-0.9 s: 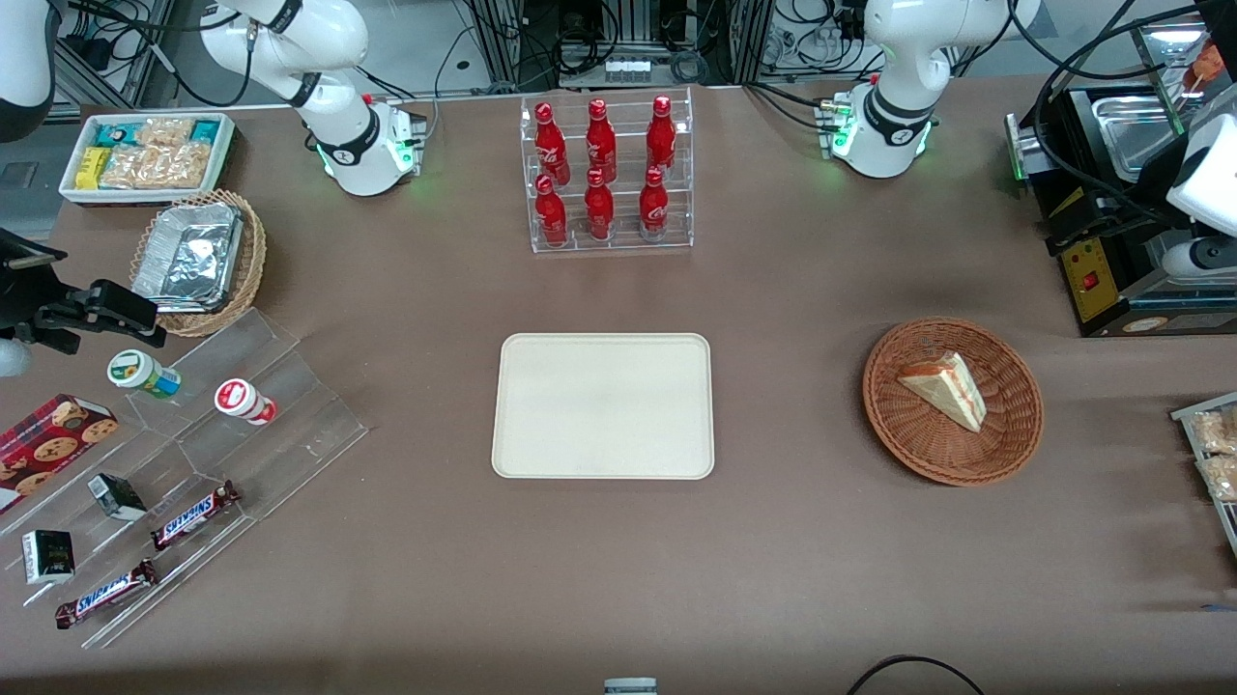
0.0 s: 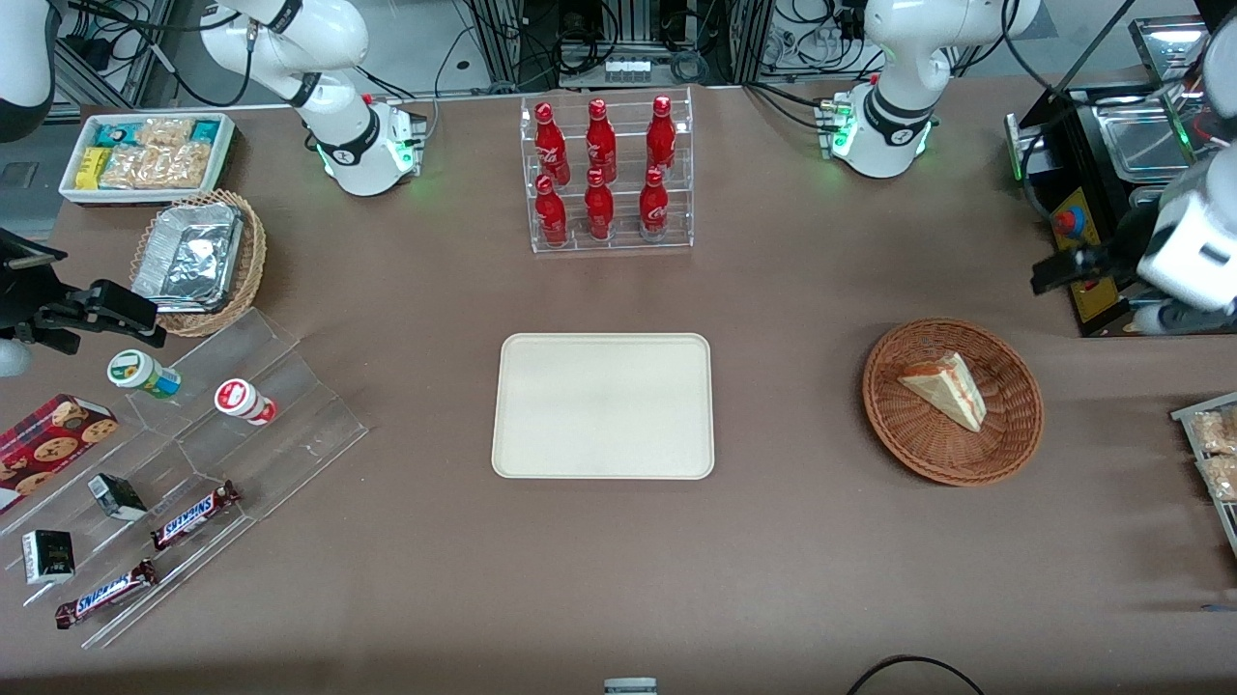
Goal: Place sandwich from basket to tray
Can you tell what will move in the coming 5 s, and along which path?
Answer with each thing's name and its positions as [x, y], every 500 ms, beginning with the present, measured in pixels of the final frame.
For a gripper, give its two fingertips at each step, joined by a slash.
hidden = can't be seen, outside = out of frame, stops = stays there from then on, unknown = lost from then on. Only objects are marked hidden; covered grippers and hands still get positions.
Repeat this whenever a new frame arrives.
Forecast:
triangular sandwich: [947, 388] [947, 388] [947, 388] [947, 388] [947, 388] [928, 385] [908, 382] [785, 388] [705, 403] [677, 407] [677, 407]
gripper: [1038, 285]/[1112, 272] [996, 349]/[1052, 326] [975, 387]/[1015, 352] [957, 395]/[986, 355] [936, 407]/[962, 368] [928, 394]/[940, 378] [895, 382]/[914, 369] [773, 379]/[792, 374] [686, 385]/[700, 384] [674, 399]/[690, 398] [669, 399]/[690, 400]

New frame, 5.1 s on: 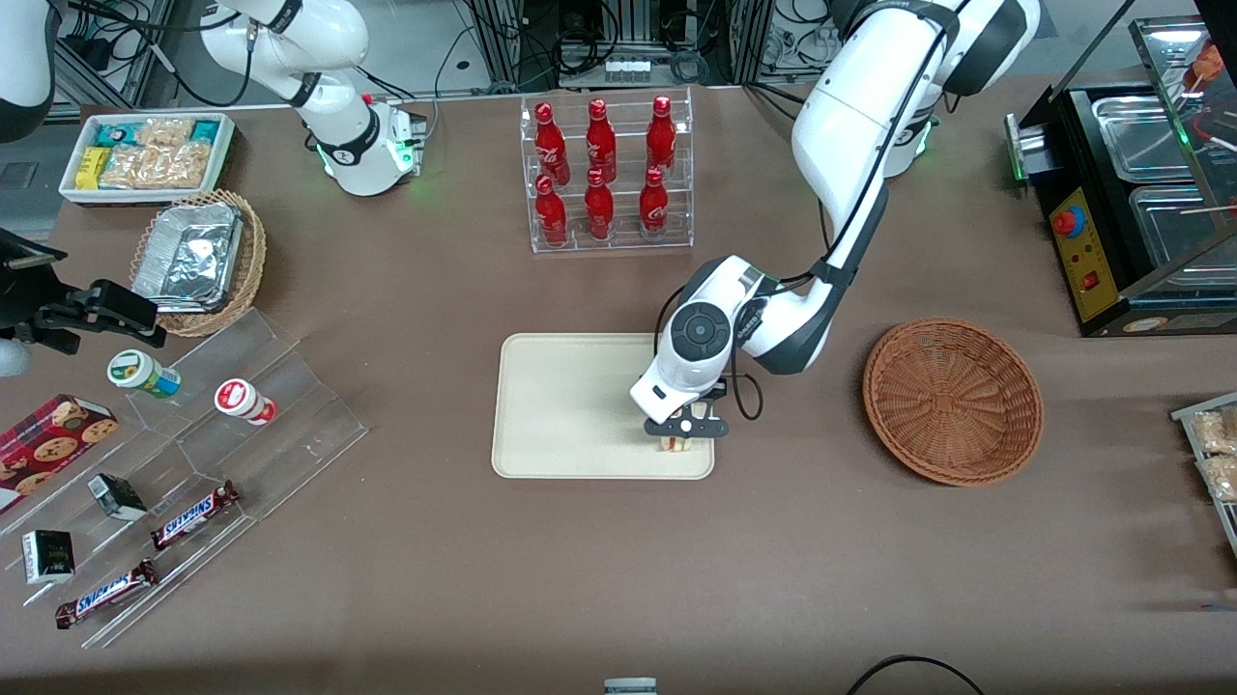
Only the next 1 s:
gripper: [668, 399]/[690, 400] [657, 403]/[708, 403] [732, 388]/[794, 380]

